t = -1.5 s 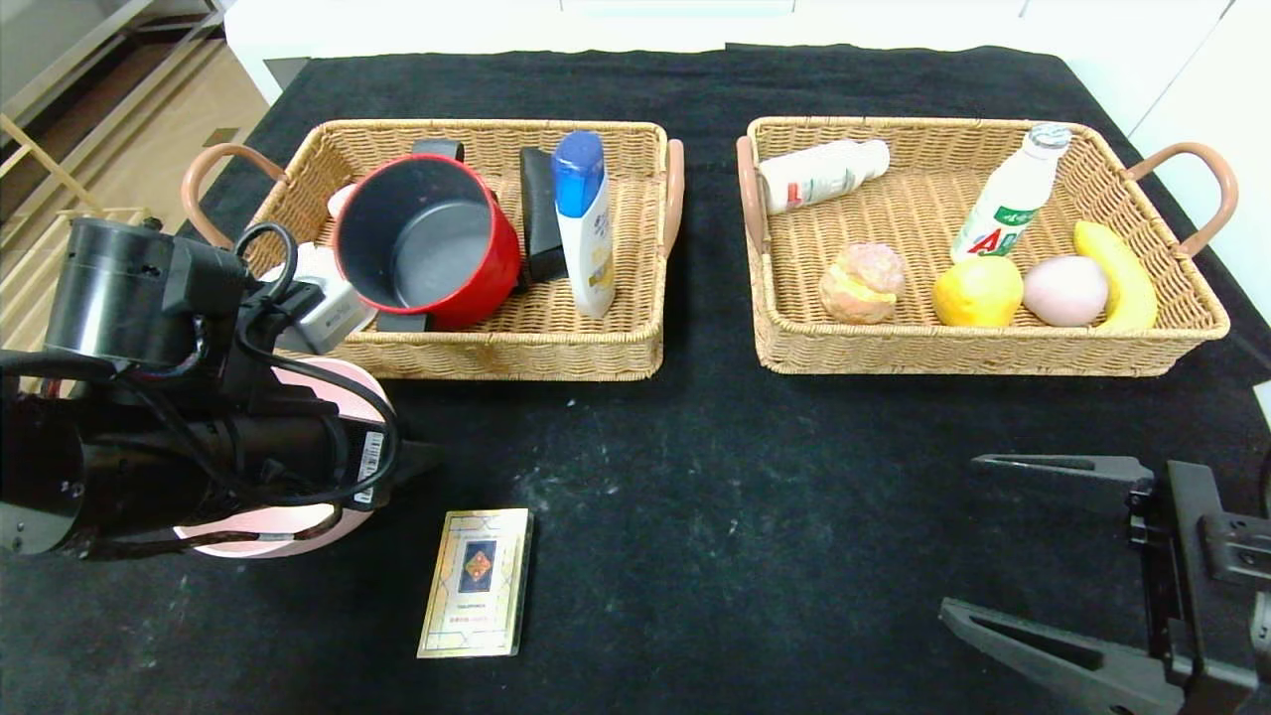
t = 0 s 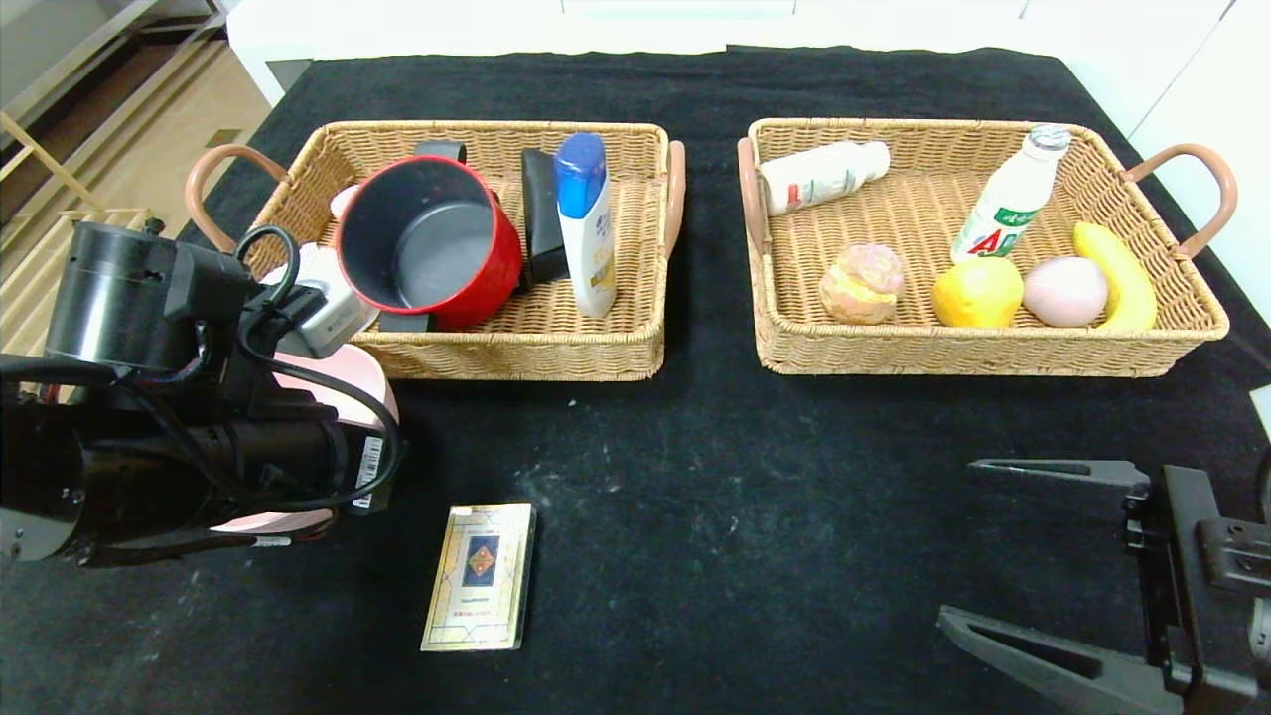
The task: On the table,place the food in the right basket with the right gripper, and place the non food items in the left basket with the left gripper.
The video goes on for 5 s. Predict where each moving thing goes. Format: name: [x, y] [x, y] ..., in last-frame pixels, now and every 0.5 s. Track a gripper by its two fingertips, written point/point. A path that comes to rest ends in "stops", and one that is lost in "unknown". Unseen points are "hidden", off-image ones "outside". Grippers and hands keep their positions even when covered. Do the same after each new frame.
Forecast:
pink bowl: [284, 441] [251, 354] [219, 266] [192, 182] [242, 161] [266, 178] [277, 196] [284, 219] [283, 244] stops
left gripper: [381, 449]/[405, 457] [348, 355]/[371, 363] [315, 262]/[337, 269] [287, 173]/[309, 179] [329, 158]/[349, 164] [358, 176]/[380, 182] [369, 190]/[393, 196] [356, 199]/[400, 207] [308, 192]/[405, 203] [282, 210]/[391, 224] [270, 276]/[388, 301]

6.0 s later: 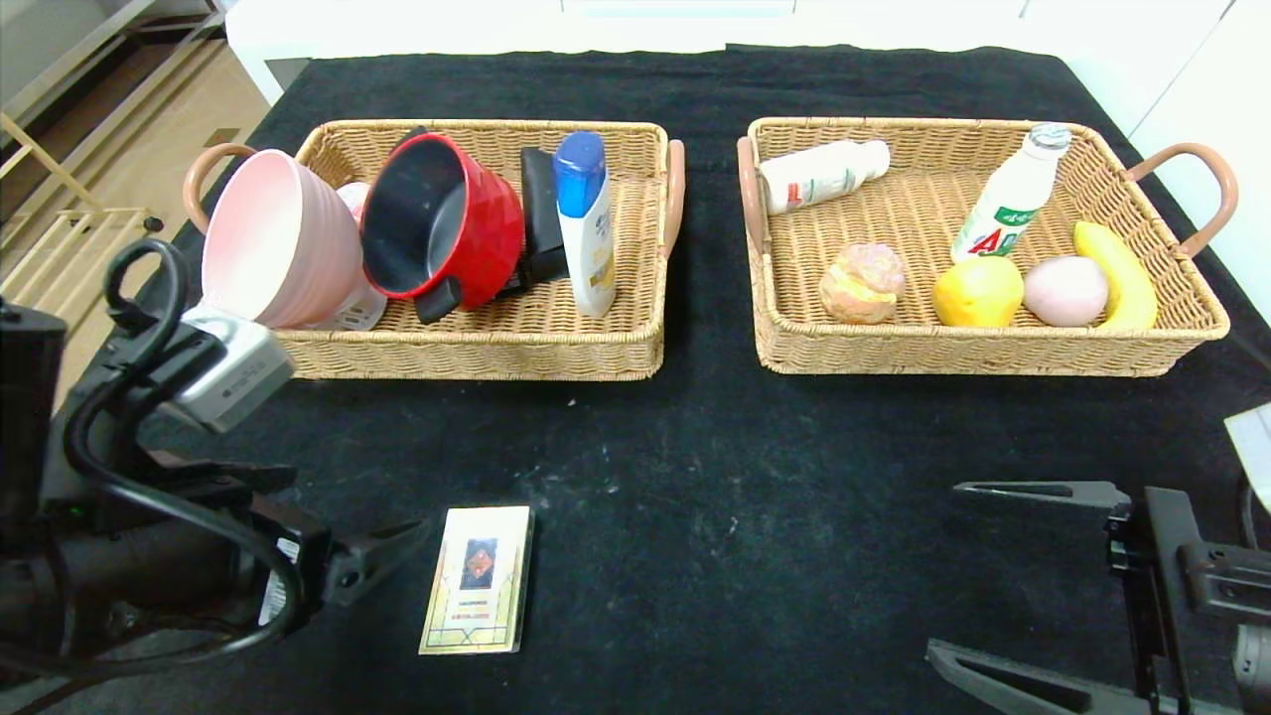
cream card box: [477, 580] [477, 580] [477, 580] [477, 580] [476, 580] [472, 580] [471, 580] [457, 569] [444, 477] [434, 351] [417, 283]
left gripper: [298, 473]/[431, 522] [352, 496]/[488, 537] [406, 519]/[545, 552] [417, 535]/[550, 566] [424, 548]/[545, 576] [434, 554]/[534, 574] [437, 556]/[530, 574] [421, 541]/[517, 559] [403, 449]/[507, 465] [388, 325]/[501, 339] [373, 262]/[479, 271]
right gripper: [951, 487]/[927, 648] [949, 488]/[926, 650] [948, 490]/[924, 653] [947, 491]/[924, 653] [947, 491]/[924, 654] [947, 492]/[924, 655] [945, 495]/[922, 658] [941, 502]/[917, 667] stops

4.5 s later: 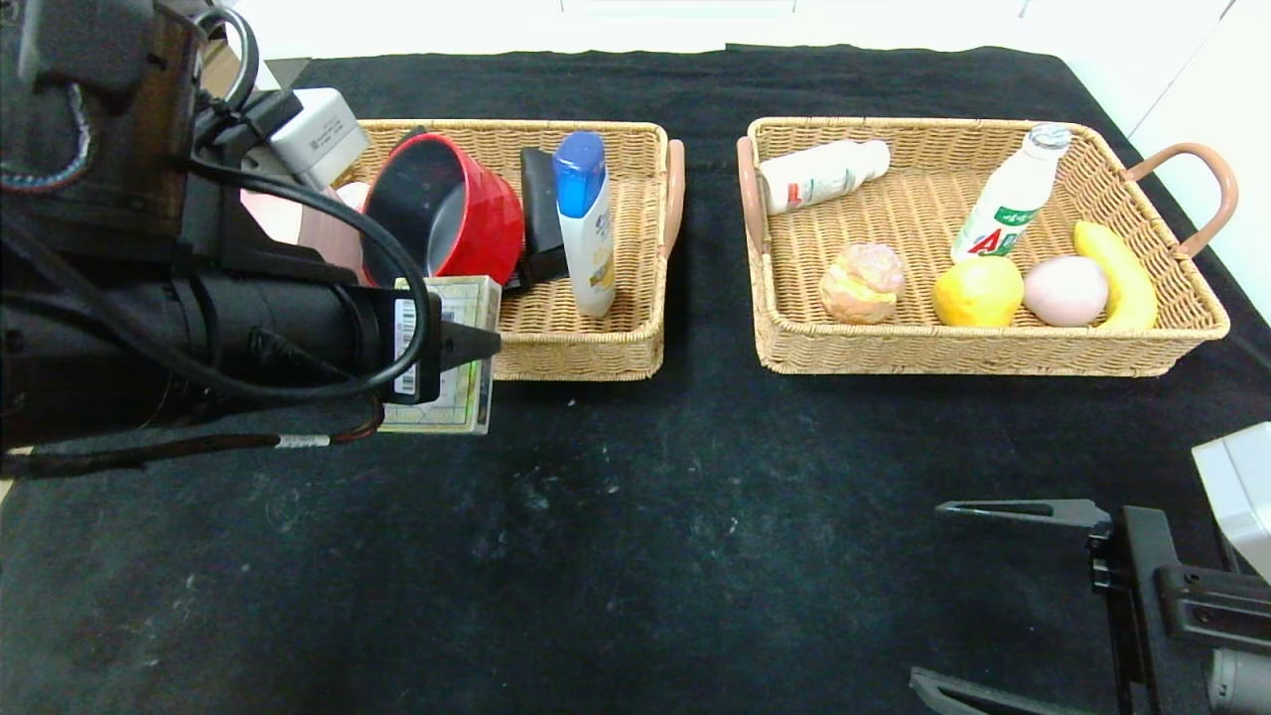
cream card box: [435, 355] [418, 287] [401, 219] [392, 171] [416, 202] [439, 233] [457, 256] stops
left gripper: [389, 330]/[502, 344] [374, 266]/[480, 276] [359, 202]/[458, 207] [349, 152]/[442, 155] [354, 160]/[450, 163] [359, 167]/[457, 172] [362, 184]/[465, 191] [359, 225]/[473, 239] [356, 266]/[481, 286] [331, 337]/[463, 372] [262, 465]/[391, 534]

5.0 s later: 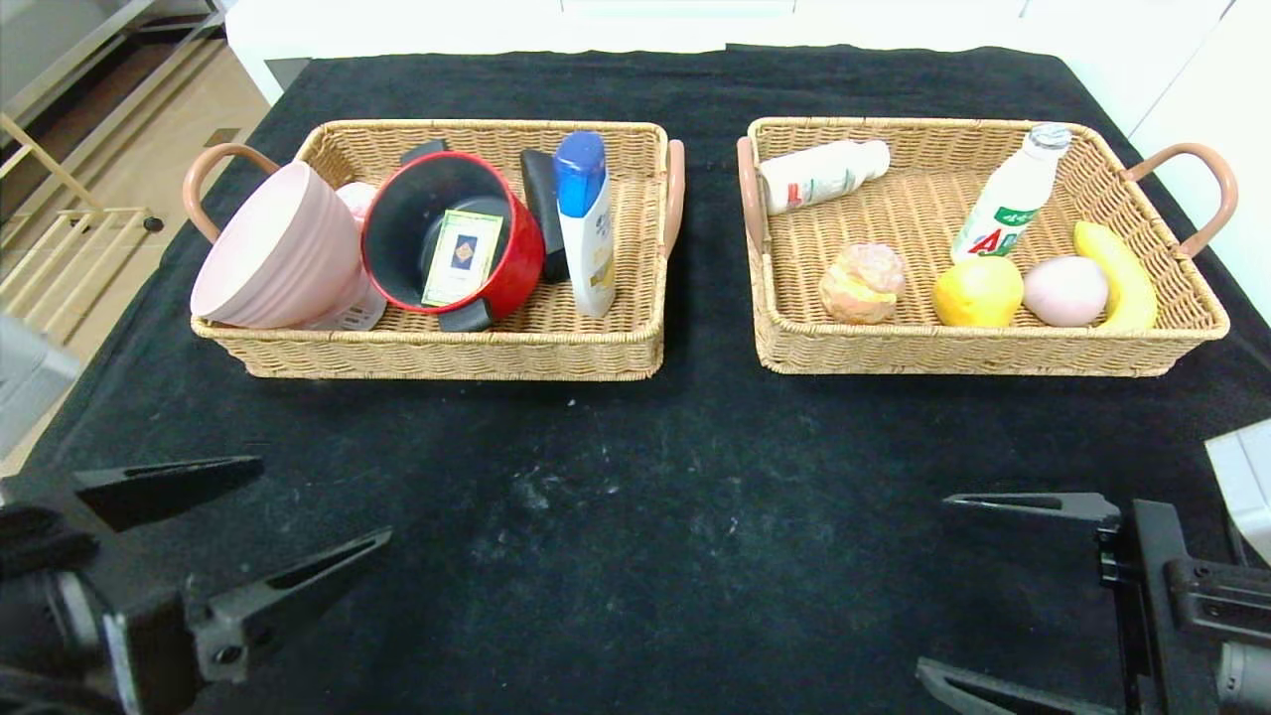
left gripper: [262, 465]/[391, 534] [126, 515]/[250, 601] outside outside outside outside outside outside outside outside outside
right gripper: [941, 498]/[918, 665] [1048, 441]/[990, 576] outside outside outside outside outside outside outside outside outside

